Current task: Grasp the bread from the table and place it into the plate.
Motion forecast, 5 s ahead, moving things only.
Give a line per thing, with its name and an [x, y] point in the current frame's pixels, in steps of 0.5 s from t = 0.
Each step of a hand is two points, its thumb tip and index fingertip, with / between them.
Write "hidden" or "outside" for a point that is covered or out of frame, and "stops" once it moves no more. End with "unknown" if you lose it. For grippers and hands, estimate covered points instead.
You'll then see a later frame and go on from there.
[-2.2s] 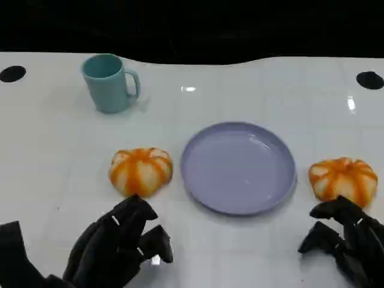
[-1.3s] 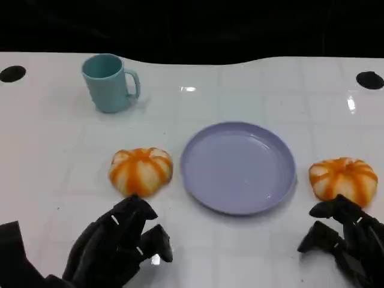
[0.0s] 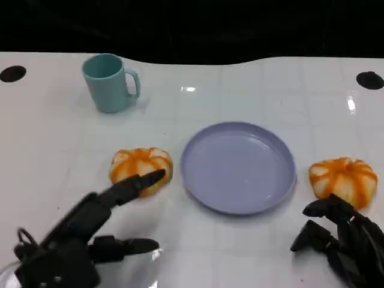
orange striped bread: [141, 172] [141, 172] [141, 172] [141, 172] [142, 168] [143, 164] [142, 165] [138, 157] [139, 138] [178, 122] [229, 123]
left black robot hand: [158, 245]/[164, 172] [139, 225]/[165, 154] [141, 216]/[169, 148] [143, 207]/[168, 147] [144, 197]/[165, 145] [145, 188]/[163, 144] [145, 184]/[162, 152] [142, 178]/[155, 149] [147, 161]/[154, 129] [183, 147]/[191, 114] [226, 150]/[242, 117]

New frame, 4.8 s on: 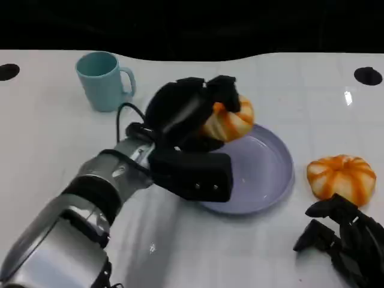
orange striped bread: [224, 118] [238, 134] [242, 155] [235, 170] [234, 174] [234, 178] stops
left black robot hand: [223, 144]/[236, 111] [233, 159]/[251, 128] [236, 172]/[261, 139] [226, 173]/[250, 133] [214, 167]/[224, 125] [202, 161]/[198, 118] [174, 213]/[154, 170] [170, 254]/[152, 207] [165, 263]/[148, 217] [166, 261]/[149, 215] [167, 259]/[150, 213]

